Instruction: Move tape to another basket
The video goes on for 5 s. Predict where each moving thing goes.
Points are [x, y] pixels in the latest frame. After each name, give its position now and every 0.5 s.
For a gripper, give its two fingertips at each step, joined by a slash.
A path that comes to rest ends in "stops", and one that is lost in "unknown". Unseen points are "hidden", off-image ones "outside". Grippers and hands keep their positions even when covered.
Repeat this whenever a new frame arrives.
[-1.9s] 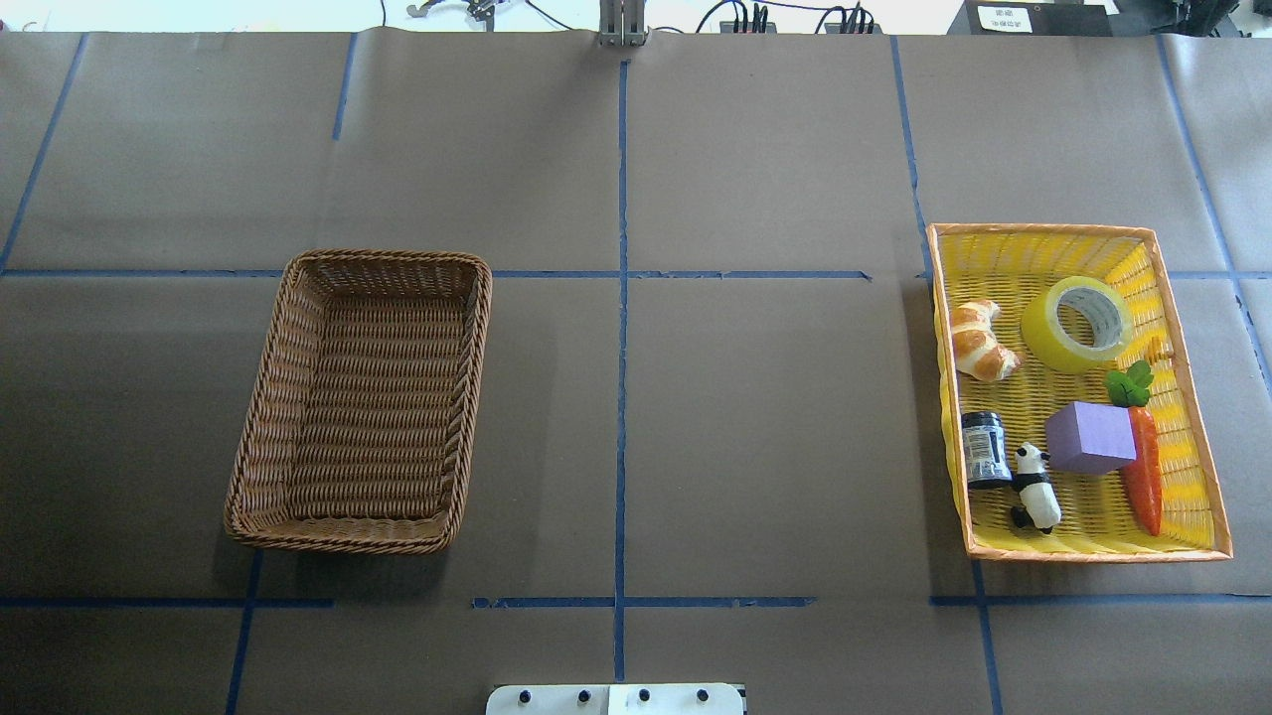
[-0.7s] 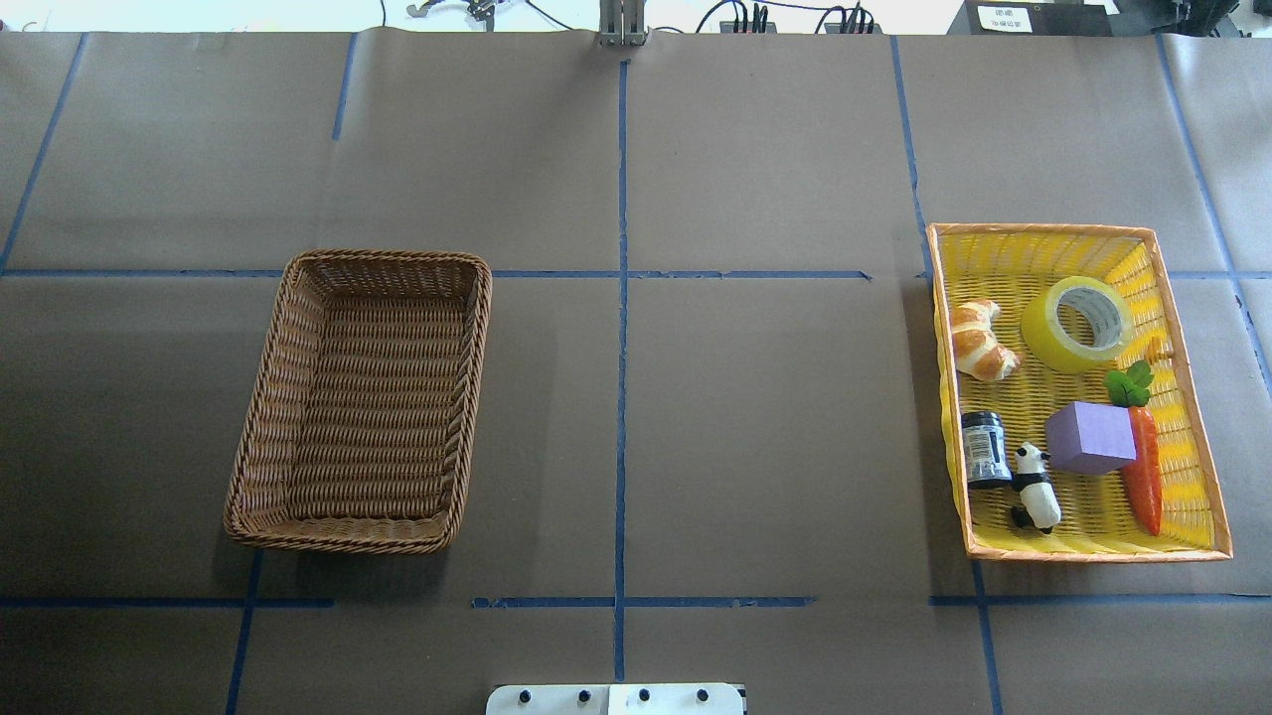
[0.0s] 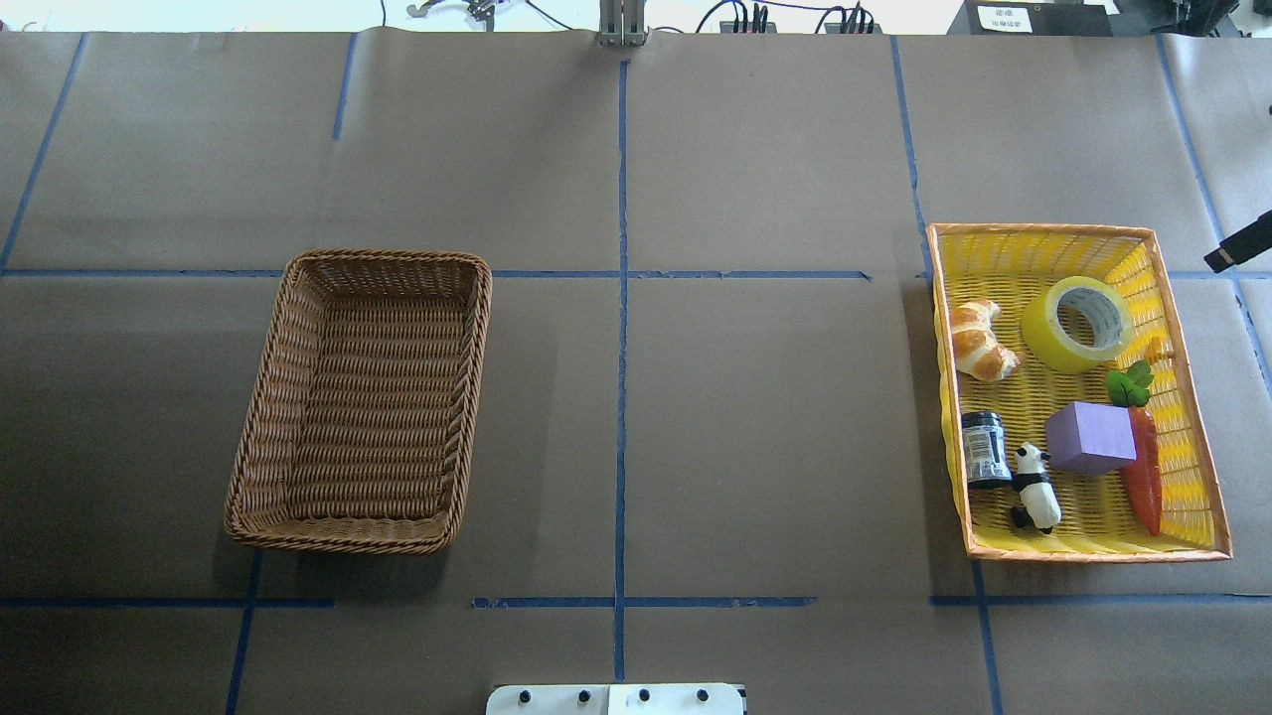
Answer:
yellow tape roll: [1075, 324] [1075, 324] [1075, 324] [1075, 324] [1073, 326] [1085, 313] [1104, 274] [1055, 234] [956, 207] [899, 215] [856, 225]
robot's left gripper: outside outside outside outside outside outside outside outside outside/[4, 256] [103, 232]/[154, 217] [242, 256]/[273, 211]
robot's right gripper: [1173, 263]/[1232, 234] [1107, 283]/[1164, 257] [1086, 307]/[1142, 279] [1071, 328]/[1125, 299] [1072, 331]/[1105, 313] [1098, 312]/[1110, 306] [1117, 259]/[1129, 255] [1041, 220]/[1055, 219] [962, 218]/[975, 219] [894, 214]/[905, 219] [850, 251]/[858, 256]

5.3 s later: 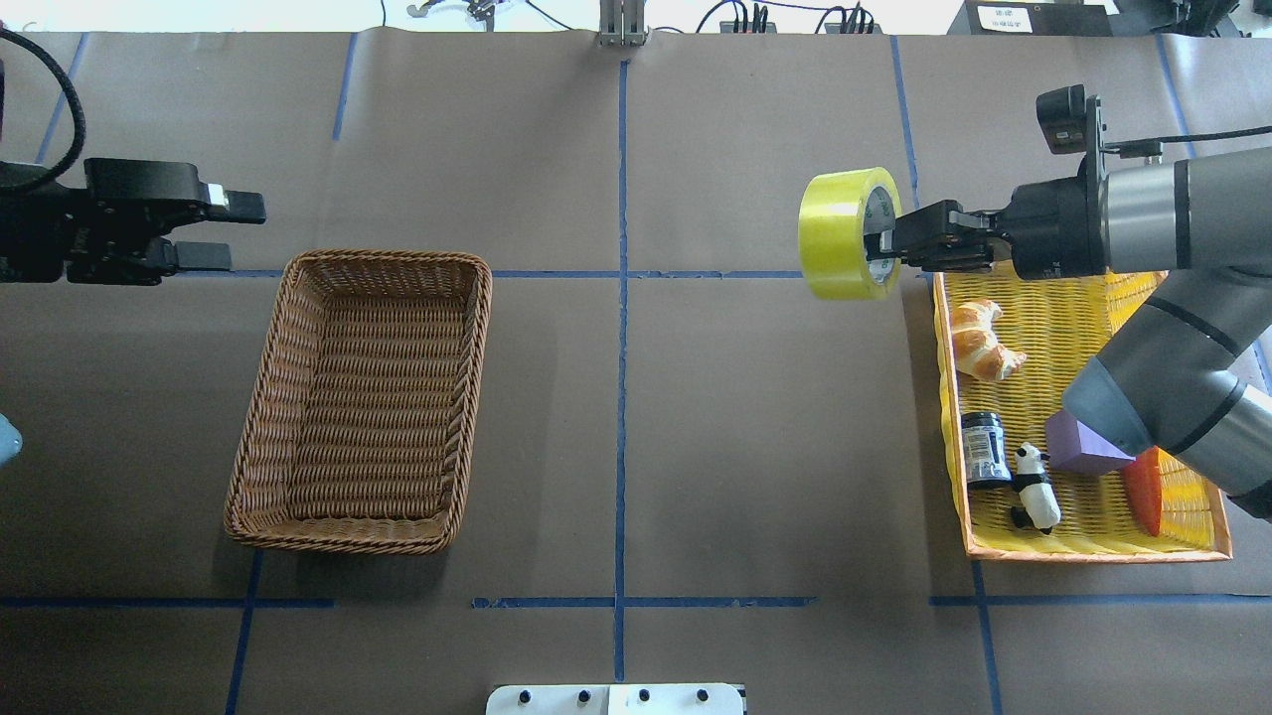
yellow tape roll: [851, 234] [822, 326] [773, 409] [729, 458] [708, 480] [695, 484] [685, 485] [677, 486] [680, 488] [682, 489] [664, 481]
robot's left gripper: [366, 304]/[391, 245] [560, 404]/[577, 324] [614, 442]/[619, 359] [638, 438]/[638, 349] [655, 446]/[659, 358] [675, 456]/[680, 368] [704, 467]/[710, 378] [722, 471]/[730, 388] [743, 441]/[746, 417] [743, 437]/[745, 417] [735, 434]/[736, 413]
robot's right gripper: [833, 286]/[838, 290] [795, 361]/[798, 363] [750, 416]/[751, 420] [705, 469]/[706, 472] [685, 486]/[686, 489] [672, 492]/[673, 495] [665, 491]/[666, 494] [657, 492]/[659, 495] [656, 494]/[658, 498] [663, 489]/[668, 500] [689, 482]/[691, 496]

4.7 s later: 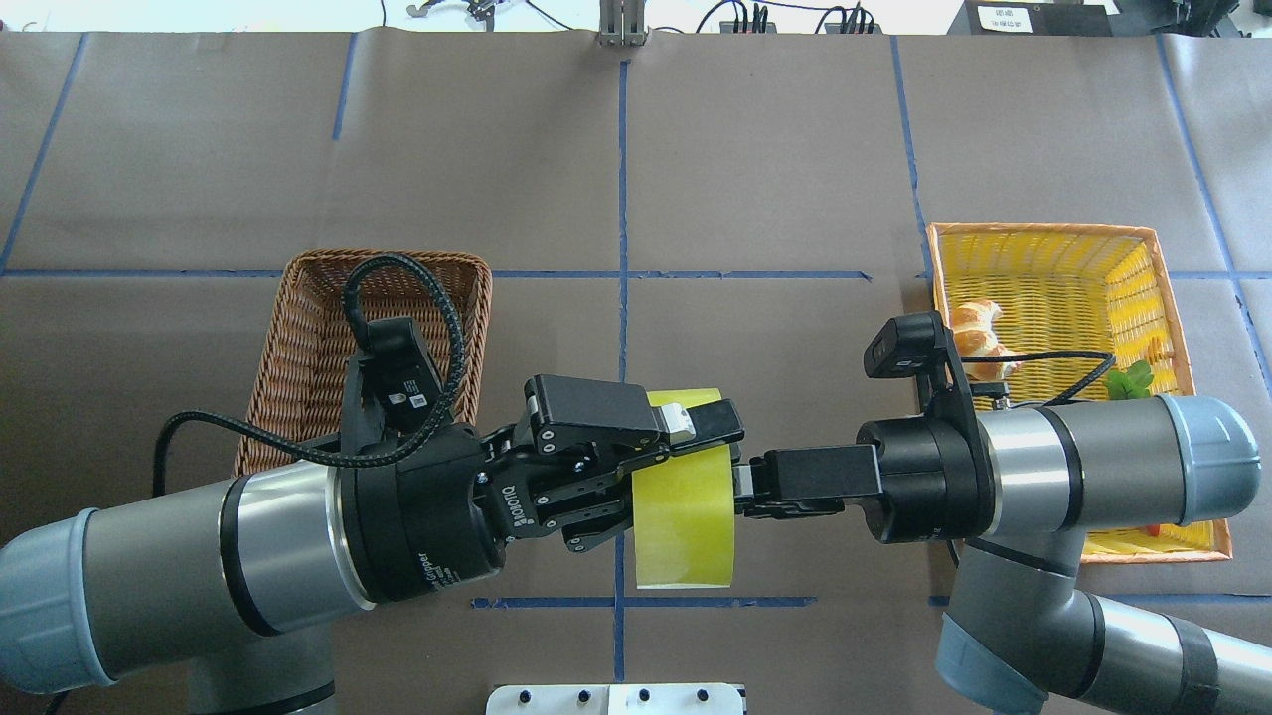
yellow tape roll: [682, 489] [650, 476] [619, 463] [547, 411] [468, 377] [401, 360] [366, 368] [371, 375] stops
robot's left gripper: [741, 437]/[743, 417] [719, 426]/[720, 405] [654, 392]/[653, 372] [586, 363]/[590, 348] [519, 356]/[532, 348] [437, 354]/[454, 351] [406, 371]/[422, 370] [393, 376]/[426, 378] [318, 342]/[394, 363] [109, 263]/[182, 299] outside
robot's right gripper: [678, 485]/[682, 499] [708, 473]/[710, 488] [789, 402]/[795, 426] [896, 258]/[930, 308] [948, 206]/[1000, 249] [992, 219]/[1062, 229] [1130, 222]/[1205, 199] [1199, 234]/outside [1212, 253]/outside outside outside

